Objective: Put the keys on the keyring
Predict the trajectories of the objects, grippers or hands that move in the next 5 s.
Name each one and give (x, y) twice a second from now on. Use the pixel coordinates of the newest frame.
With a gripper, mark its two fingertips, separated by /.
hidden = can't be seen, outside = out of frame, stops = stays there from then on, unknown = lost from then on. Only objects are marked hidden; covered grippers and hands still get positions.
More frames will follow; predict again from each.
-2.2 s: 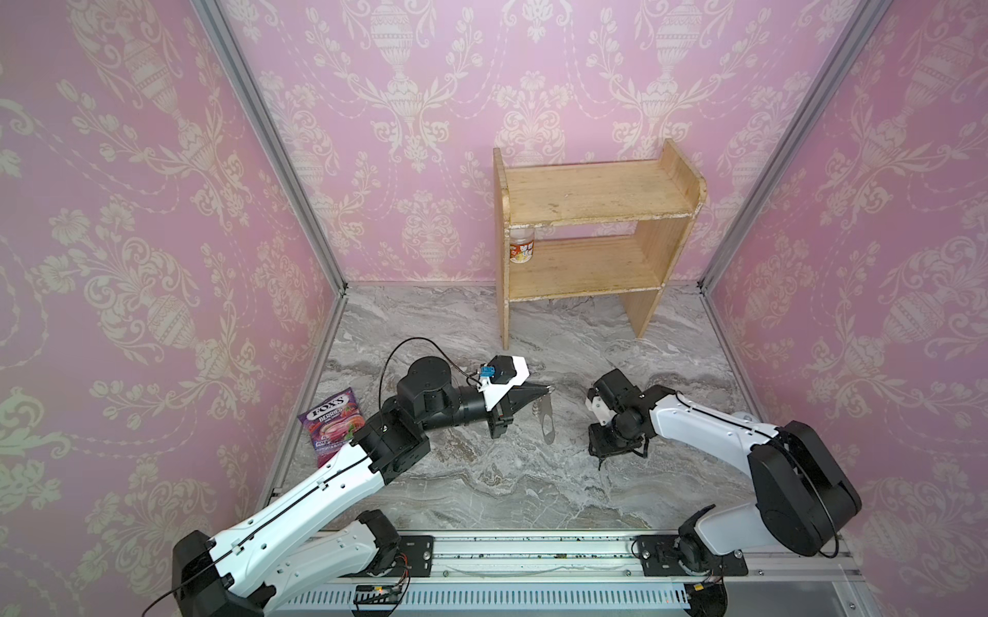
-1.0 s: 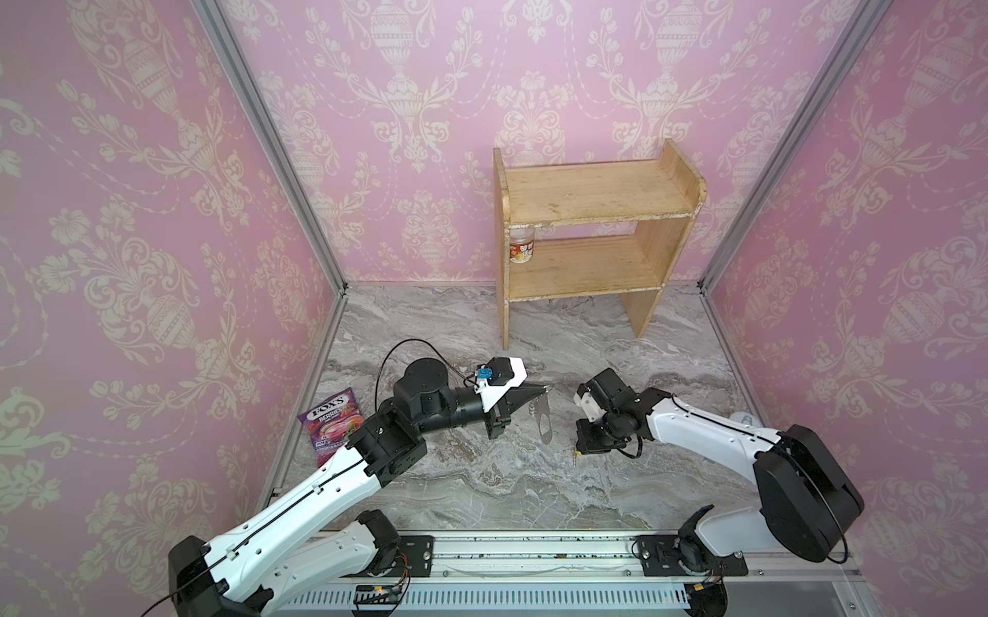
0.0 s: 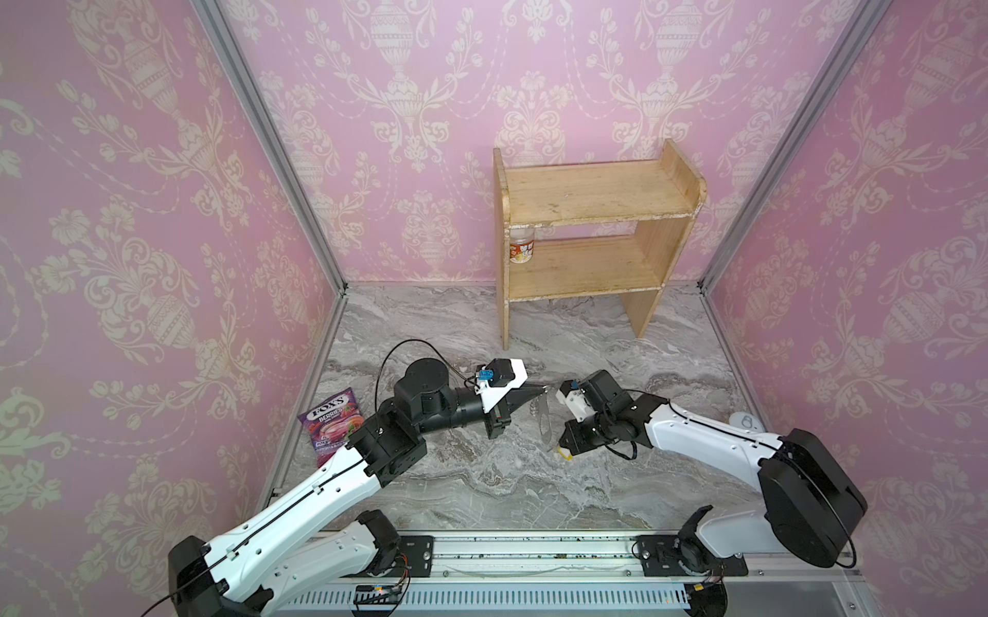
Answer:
metal keyring plate: (540, 415) (528, 407) (517, 400) (505, 392) (482, 393) (473, 399) (471, 404) (468, 407) (466, 410) (467, 410) (459, 408)
key with yellow tag: (563, 453) (546, 463) (529, 473) (511, 483) (511, 483) (510, 484) (508, 483) (506, 480) stops
robot's left gripper: (543, 389)/(543, 390) (540, 387)/(540, 387) (536, 379)/(536, 380) (502, 368)/(503, 369) (470, 369)/(470, 369) (461, 381)/(461, 381) (464, 381)/(464, 381) (460, 386)/(460, 386) stops
robot's right gripper: (560, 443)/(560, 443) (551, 444)/(551, 444) (560, 466)/(561, 466) (529, 470)/(546, 455) (508, 480)/(525, 464) (504, 492)/(515, 487) (499, 484)/(514, 481) (517, 509)/(529, 480) (507, 508)/(510, 479) (501, 501)/(502, 477) (500, 487)/(500, 479)

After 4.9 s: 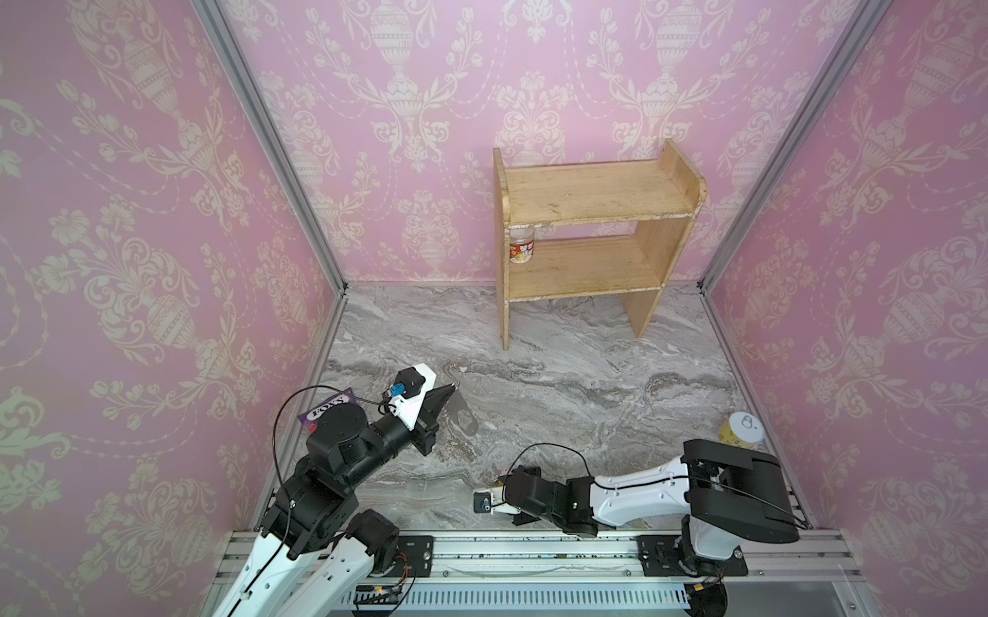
metal keyring plate: (460, 409) (457, 407) (472, 400) (477, 398) (483, 395) stops
key with yellow tag: (500, 483) hidden (531, 470) (537, 463) (542, 460) (543, 460) (543, 460) hidden hidden (540, 449) (539, 441)
robot's left gripper: (453, 388)/(454, 388) (452, 385)/(453, 385) (462, 379)/(463, 380) (471, 376)/(471, 377) (477, 372)/(477, 372) stops
robot's right gripper: (501, 491)/(501, 478) (504, 468)/(504, 467) (523, 461)/(523, 461) (530, 452)/(530, 452) (539, 443)/(541, 442) (550, 442)/(562, 435) (539, 475)/(545, 464) (536, 470)/(541, 460) (539, 463)/(539, 462) (541, 441)/(541, 441) (539, 429)/(539, 429)

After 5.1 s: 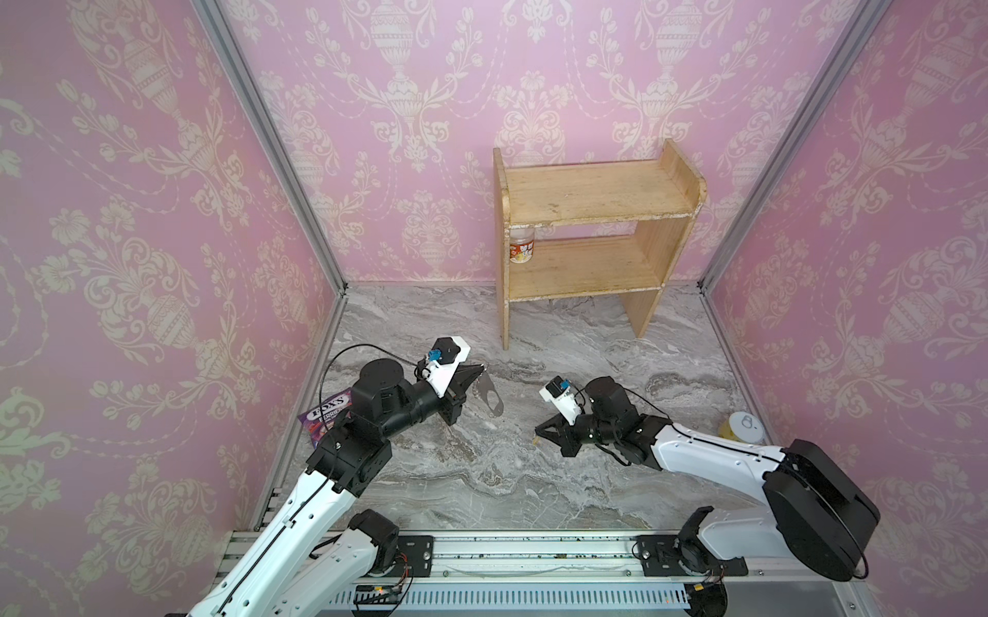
key with yellow tag: (539, 440) (542, 453) (543, 469) (543, 469) (543, 469) (543, 469) (540, 466) hidden hidden hidden hidden
robot's right gripper: (536, 431)/(536, 431) (536, 449)/(536, 449) (550, 463)/(552, 461) (552, 453)/(561, 447) (550, 469)/(557, 463) (550, 471)/(558, 465) (555, 468)/(555, 468) (557, 447)/(557, 447) (570, 464)/(570, 464) (548, 467)/(549, 465) (551, 469)/(563, 461)

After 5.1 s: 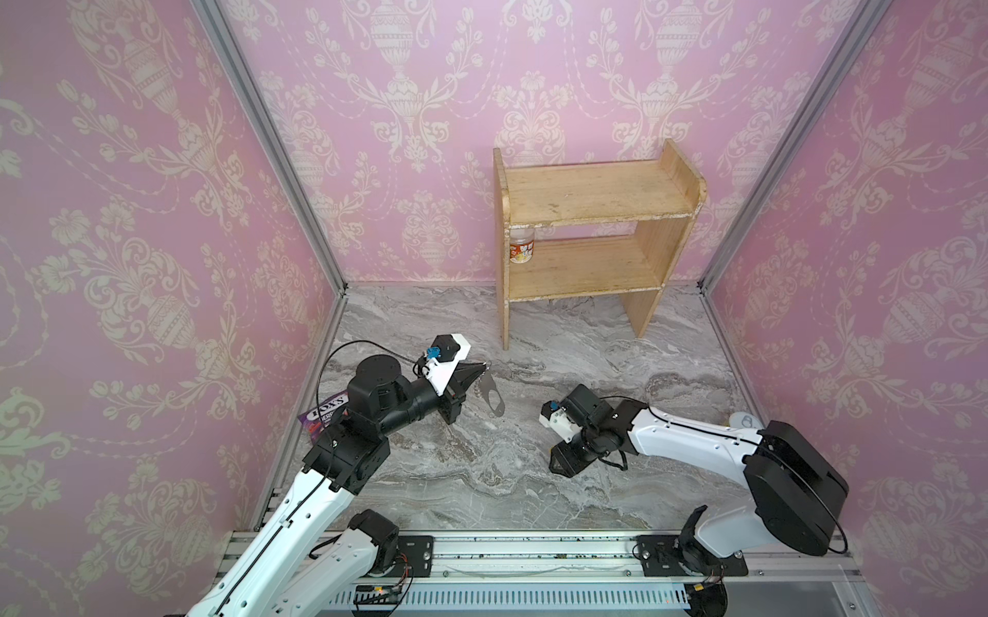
metal keyring plate: (491, 390) (491, 390) (490, 390) (490, 390) (491, 390) (491, 390) (491, 390) (491, 390) (491, 390) (500, 392) (519, 401)
key with yellow tag: hidden (552, 454) (541, 459) (539, 462) (541, 464) (542, 464) (542, 464) (542, 465) (543, 466) hidden (570, 406)
robot's left gripper: (484, 367)/(484, 367) (484, 367)/(484, 367) (484, 367)/(484, 367) (484, 367)/(484, 367) (484, 366)/(485, 367) (485, 366)/(485, 367) (484, 366)/(485, 367) (484, 367)/(485, 367) (483, 367)/(484, 367) (495, 364)/(495, 365) (519, 375)/(519, 375)
robot's right gripper: (551, 469)/(563, 460) (550, 469)/(565, 458) (538, 474)/(553, 466) (543, 472)/(558, 462) (554, 480)/(562, 471) (550, 475)/(554, 469) (548, 475)/(551, 470) (549, 476)/(549, 476) (548, 472)/(548, 472) (546, 425)/(546, 425) (569, 402)/(569, 402)

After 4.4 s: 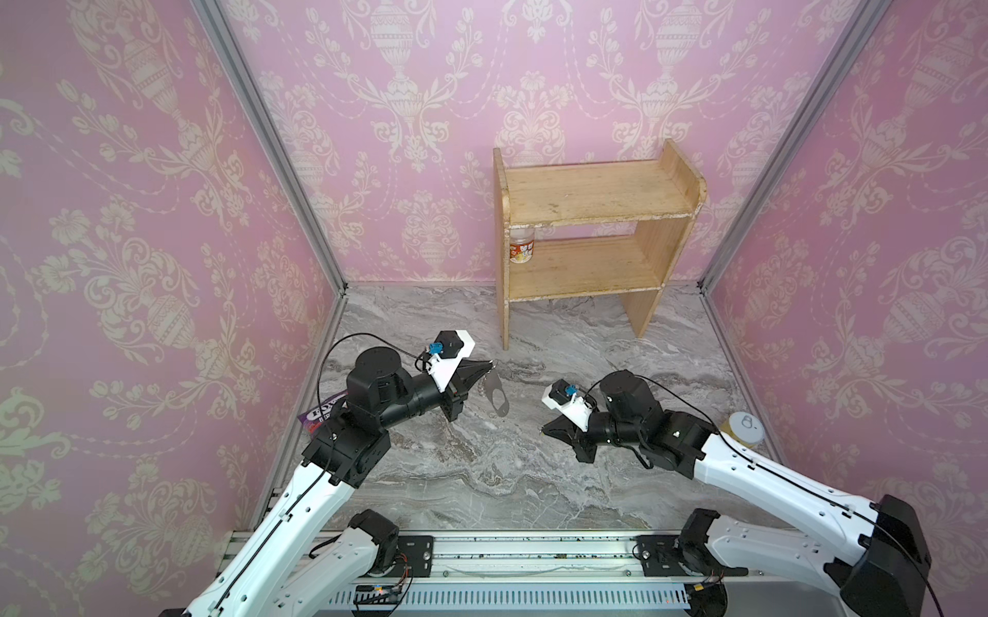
metal keyring plate: (496, 390) (515, 399) (536, 410) (544, 416) (544, 414) stops
key with yellow tag: hidden (570, 406) (568, 397) (558, 396) (560, 398) (559, 400) (556, 398) stops
robot's left gripper: (490, 365)/(491, 365) (514, 372)/(514, 373) (536, 384)/(536, 385) stops
robot's right gripper: (543, 431)/(543, 431) (564, 405)/(564, 405) (573, 391)/(573, 391) (564, 388)/(564, 388) (563, 392)/(563, 392) (563, 395)/(563, 395) (560, 396)/(560, 396) stops

